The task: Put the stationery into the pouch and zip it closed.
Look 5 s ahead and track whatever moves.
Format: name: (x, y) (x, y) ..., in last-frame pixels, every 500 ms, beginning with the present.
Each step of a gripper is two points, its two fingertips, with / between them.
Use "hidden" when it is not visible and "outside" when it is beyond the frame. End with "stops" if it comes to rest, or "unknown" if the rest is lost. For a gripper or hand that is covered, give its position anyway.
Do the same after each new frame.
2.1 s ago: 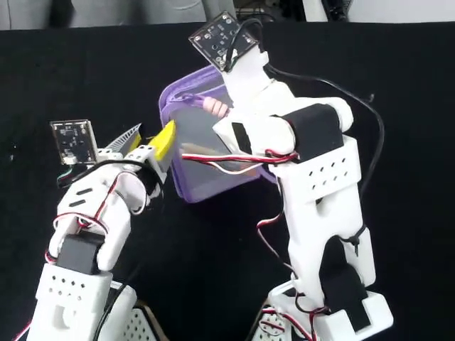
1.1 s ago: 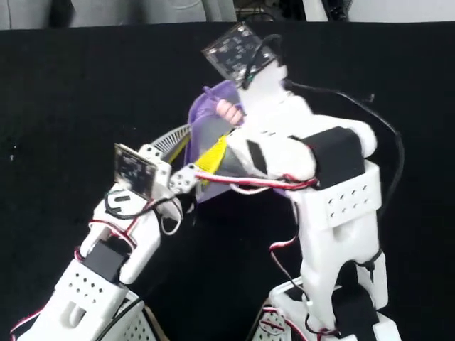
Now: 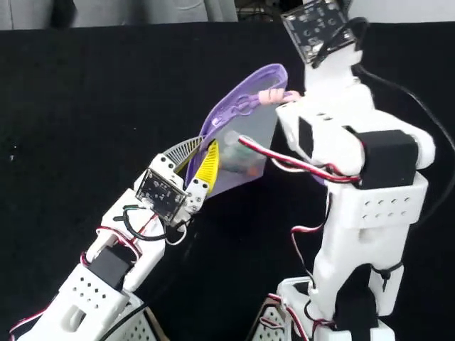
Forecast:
purple mesh zipper pouch: (236, 136) (246, 136) (237, 135) (237, 135) (237, 135) (237, 135) (237, 135) (237, 135) (243, 136) (245, 136) (248, 135)
left gripper: (205, 136)/(216, 140) (212, 139)/(223, 142) (201, 137)/(213, 139) (201, 137)/(213, 139) (201, 137)/(213, 139) (201, 137)/(213, 139) (201, 136)/(213, 139) (201, 136)/(213, 139) (214, 143)/(224, 146) stops
right gripper: (299, 100)/(307, 95) (336, 77)/(345, 74) (404, 75)/(429, 70) (392, 80)/(423, 74) (334, 93)/(365, 86) (285, 113)/(315, 105) (249, 135)/(278, 124) (239, 128)/(267, 116) (254, 119)/(272, 115) (282, 117)/(296, 110) (304, 91)/(320, 85)

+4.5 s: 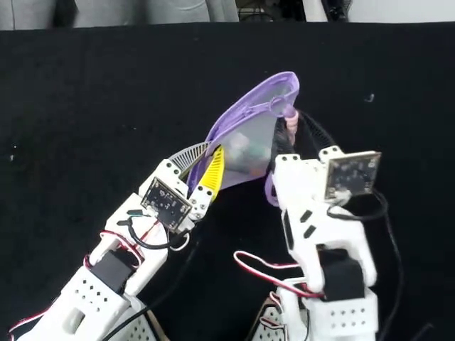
purple mesh zipper pouch: (245, 136) (248, 135) (250, 134) (257, 119) (263, 98) (272, 92) (283, 102) (296, 108) (302, 103) (315, 112) (328, 138)
orange and black marker: (232, 165) (234, 164) (236, 163) (239, 150) (242, 129) (249, 120) (257, 121) (265, 123) (270, 124) (286, 130) (301, 136)
green and white glue stick: (251, 147) (253, 146) (254, 146) (258, 137) (263, 123) (267, 120) (274, 130) (277, 136) (281, 133) (286, 128) hidden
left gripper: (212, 142)/(222, 146) (214, 142)/(223, 146) (216, 143)/(225, 146) (208, 145)/(223, 151) (191, 147)/(217, 157) (154, 130)/(185, 134) (143, 139)/(175, 141) (143, 147)/(174, 149) (143, 148)/(174, 150) (143, 148)/(174, 150) (142, 147)/(165, 148)
right gripper: (282, 117)/(296, 110) (304, 91)/(320, 85) (327, 66)/(344, 60) (335, 58)/(352, 53) (335, 57)/(352, 53) (315, 87)/(329, 82) (306, 124)/(318, 118) (306, 145)/(317, 139) (297, 142)/(320, 130) (290, 128)/(324, 109) (310, 131)/(340, 116)

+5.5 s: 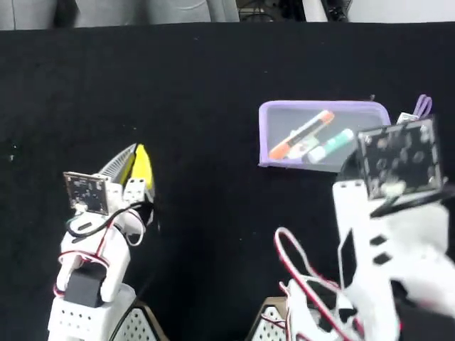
left gripper: (136, 143)/(141, 144) (111, 176)/(116, 176) (108, 201)/(113, 201) (110, 213)/(115, 213) (108, 215)/(113, 215) stops
right gripper: (348, 157)/(363, 153) (320, 193)/(328, 190) (313, 199)/(319, 197) (305, 206)/(312, 204) (302, 212)/(308, 210) (301, 215)/(307, 213) stops

